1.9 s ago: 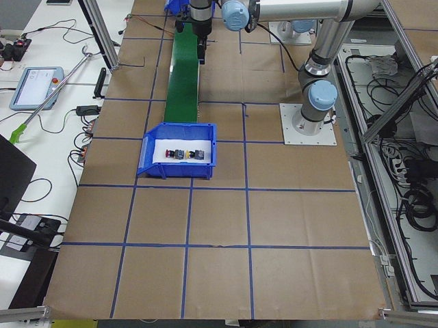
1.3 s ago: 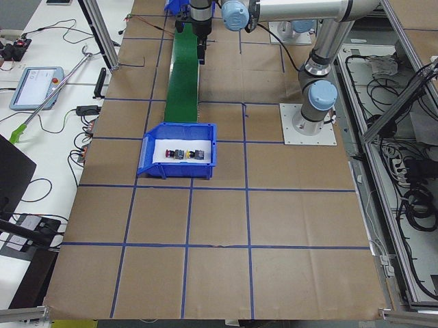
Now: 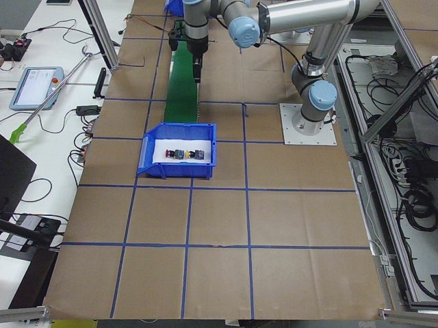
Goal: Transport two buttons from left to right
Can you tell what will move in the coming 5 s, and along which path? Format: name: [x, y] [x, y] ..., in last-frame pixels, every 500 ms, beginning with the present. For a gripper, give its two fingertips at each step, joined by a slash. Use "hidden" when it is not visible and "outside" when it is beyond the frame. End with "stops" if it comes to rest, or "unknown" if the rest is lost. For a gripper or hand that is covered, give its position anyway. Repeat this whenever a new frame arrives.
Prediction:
yellow push button: [195, 154] [195, 154] [195, 154] [195, 154] [195, 154] [195, 154] [195, 154] [194, 153] [190, 147] [186, 134] [182, 113]
robot's left gripper: [198, 84]/[199, 69] [202, 120]/[202, 102] [196, 140]/[196, 121] [189, 148]/[190, 130] [190, 154]/[191, 137] [193, 159]/[194, 142] [198, 161]/[199, 145] [198, 160]/[199, 148] [195, 156]/[195, 148] [188, 143]/[189, 135] [181, 126]/[182, 118]

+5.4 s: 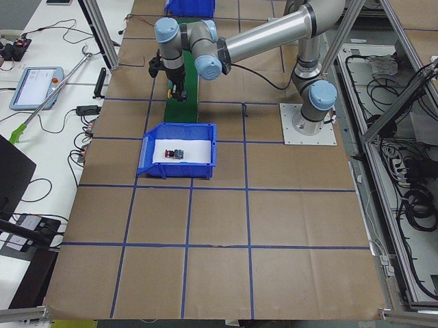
yellow push button: [178, 94] [181, 96] [181, 100] [182, 103] [182, 100] [182, 97] [183, 94] [183, 91] [183, 88] [183, 85] [183, 82]
robot's left gripper: [181, 101]/[182, 95] [184, 103]/[185, 97] [185, 108]/[186, 102] [181, 109]/[184, 97] [175, 94]/[179, 80] [171, 99]/[174, 84] [170, 126]/[173, 109] [173, 147]/[175, 128] [173, 154]/[175, 136] [174, 161]/[176, 144] [173, 159]/[176, 142]

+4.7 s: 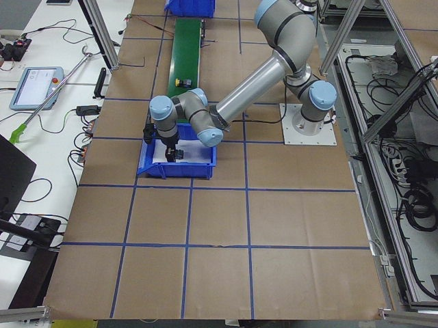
yellow push button: [183, 83] [183, 80] [184, 78] [184, 75] [184, 74] hidden hidden hidden hidden hidden hidden
red push button: [174, 154] [174, 154] [173, 150] [172, 145] [171, 137] [171, 124] [171, 111] [173, 106] [176, 102] [178, 99] [179, 103]
robot's left gripper: [174, 160]/[176, 144] [174, 159]/[176, 143] [174, 159]/[175, 146] [171, 154]/[172, 147] [169, 139]/[170, 131] [169, 127]/[169, 119] [170, 118]/[170, 110] [171, 99]/[170, 93] [176, 95]/[176, 89] [179, 102]/[179, 95] [178, 111]/[179, 105]

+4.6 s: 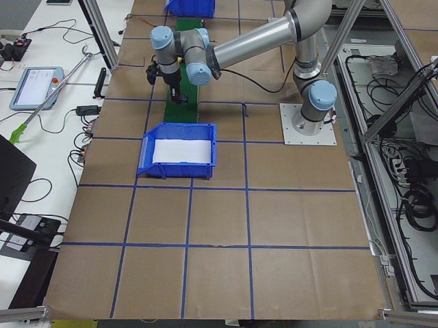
red push button: [179, 98] [179, 103] [179, 108] [179, 106] [179, 104] [179, 101] [180, 98] [180, 95] [180, 92] [180, 90] [181, 87]
robot's left gripper: [179, 103]/[179, 96] [179, 112]/[179, 106] [179, 113]/[179, 106] [175, 109]/[175, 95] [184, 93]/[184, 78] [199, 74]/[199, 60] [208, 69]/[207, 56] stops
robot's right gripper: outside outside outside outside outside outside [212, 2]/outside [201, 12]/[201, 3] [191, 24]/[192, 15] [186, 31]/[188, 23] [187, 34]/[188, 25]

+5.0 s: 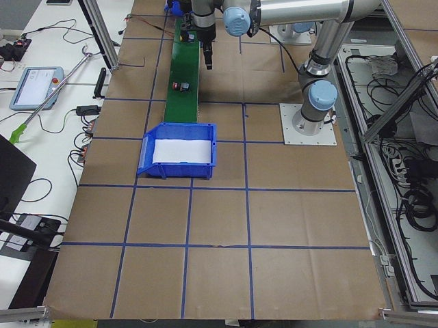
red push button: [181, 87] [181, 84] [181, 81] [181, 78] [182, 75] [182, 73] [182, 70] [183, 68] [183, 65] [183, 63] [183, 60]
robot's right gripper: [187, 34]/[188, 25] [187, 38]/[189, 29] [189, 39]/[190, 32] [192, 30]/[192, 26] outside outside outside outside [206, 2]/outside [205, 2]/outside outside

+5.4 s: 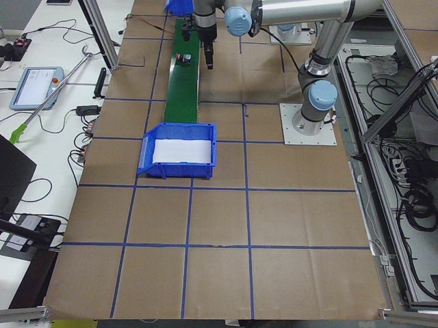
red push button: [183, 58] [183, 55] [184, 53] [184, 50] [184, 48] [184, 46] [185, 43] [185, 40] [185, 37] [186, 35] [186, 32]
robot's right gripper: outside outside outside [192, 10]/[198, 2] [193, 15]/[199, 7] [189, 22]/[195, 14] [185, 29]/[191, 21] [184, 33]/[190, 25] [184, 36]/[189, 28] [185, 38]/[190, 31] [188, 35]/[190, 31]

